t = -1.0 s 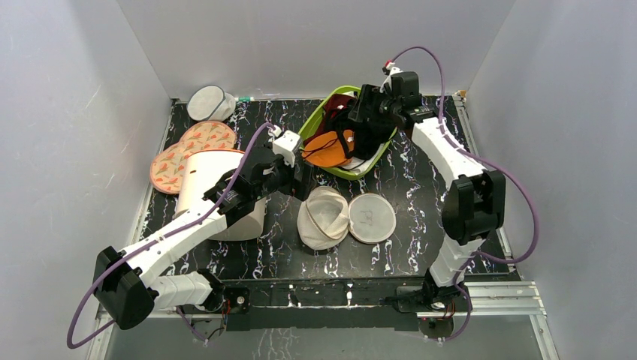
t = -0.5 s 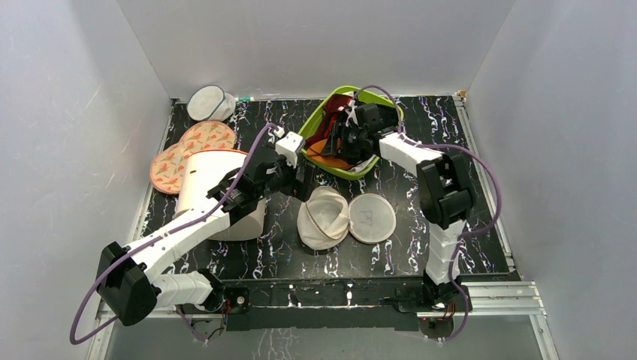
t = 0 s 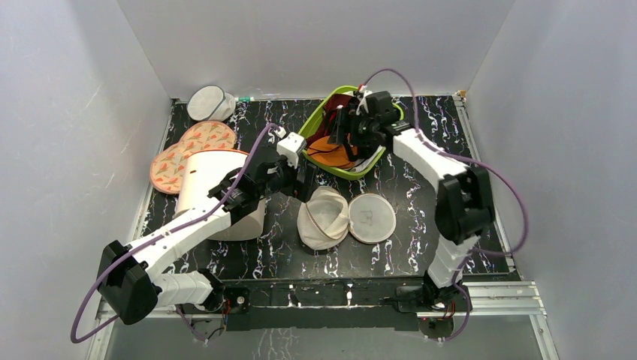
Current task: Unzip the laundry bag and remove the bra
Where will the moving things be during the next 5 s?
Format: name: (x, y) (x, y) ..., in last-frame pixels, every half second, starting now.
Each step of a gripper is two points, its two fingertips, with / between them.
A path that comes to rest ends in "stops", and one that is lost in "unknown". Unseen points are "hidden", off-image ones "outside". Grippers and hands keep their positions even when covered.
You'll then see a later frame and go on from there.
white round mesh laundry bag: (346, 218) (346, 218) (346, 218) (342, 217) (339, 213) (338, 211) (339, 212) (339, 210) (342, 212) (350, 220) (331, 227)
robot's left gripper: (294, 171)/(318, 185) (297, 172)/(321, 187) (298, 173)/(321, 189) (301, 172)/(323, 190) (336, 204)/(349, 231) (358, 217)/(373, 243) (368, 217)/(376, 228) (371, 212)/(371, 212) (352, 206)/(352, 206) (350, 207)/(350, 207) (332, 219)/(332, 219)
robot's right gripper: (329, 140)/(350, 142) (374, 173)/(398, 176) (389, 211)/(397, 215) (389, 217)/(389, 217) (387, 218)/(387, 218) (384, 212)/(384, 212) (384, 212)/(384, 212) (382, 169)/(401, 174) (398, 149)/(425, 153) (365, 195)/(386, 194) (346, 220)/(354, 221)

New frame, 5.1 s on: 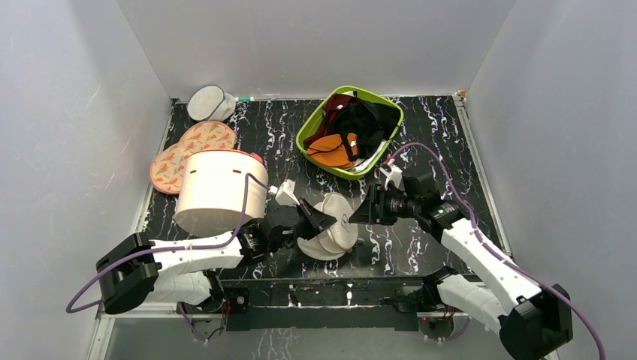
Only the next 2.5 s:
robot's left gripper: (335, 218)/(335, 218) (321, 223)/(330, 218) (302, 206)/(324, 201) (282, 167)/(310, 167) (232, 118)/(264, 114) (181, 98)/(221, 99)
robot's right gripper: (350, 220)/(359, 220) (333, 220)/(338, 220) (323, 227)/(330, 226) (318, 214)/(333, 210) (368, 153)/(393, 155) (425, 105)/(463, 101)

